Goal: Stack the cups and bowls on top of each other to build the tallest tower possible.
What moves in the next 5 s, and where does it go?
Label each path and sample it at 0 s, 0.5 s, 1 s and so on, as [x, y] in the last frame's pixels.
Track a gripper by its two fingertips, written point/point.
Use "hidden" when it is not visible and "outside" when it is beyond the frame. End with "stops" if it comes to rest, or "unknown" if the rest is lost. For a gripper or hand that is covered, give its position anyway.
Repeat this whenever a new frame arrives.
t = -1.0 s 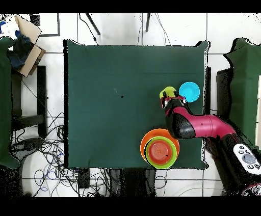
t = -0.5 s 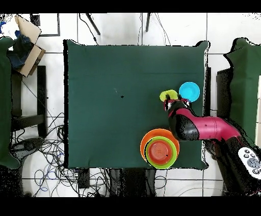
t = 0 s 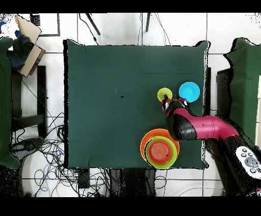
yellow-green cup: [165, 95] [166, 96] [166, 96] [163, 98] [168, 95] [179, 93] [188, 98] [193, 109] [195, 132] [190, 146] [173, 147]
gripper: [167, 94]/[175, 94] [160, 94]/[168, 93] [157, 97]/[165, 97] [153, 97]/[158, 97] [162, 92]/[162, 92] [172, 91]/[172, 91] [181, 93]/[181, 93] [185, 108]/[185, 108] [186, 130]/[186, 130] [180, 144]/[180, 144] [163, 145]/[163, 145]

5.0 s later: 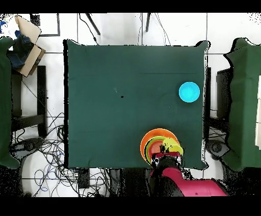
yellow-green cup: [173, 147] [168, 149] [166, 152] [161, 152] stops
gripper: [163, 145]/[163, 145] [157, 148]/[157, 148] [157, 151]/[157, 151] [155, 153]/[164, 153] [159, 151]/[168, 151] [169, 143]/[177, 144] [170, 128]/[179, 129] [173, 108]/[182, 108] [175, 90]/[183, 91] [169, 90]/[177, 90] [168, 94]/[176, 94]

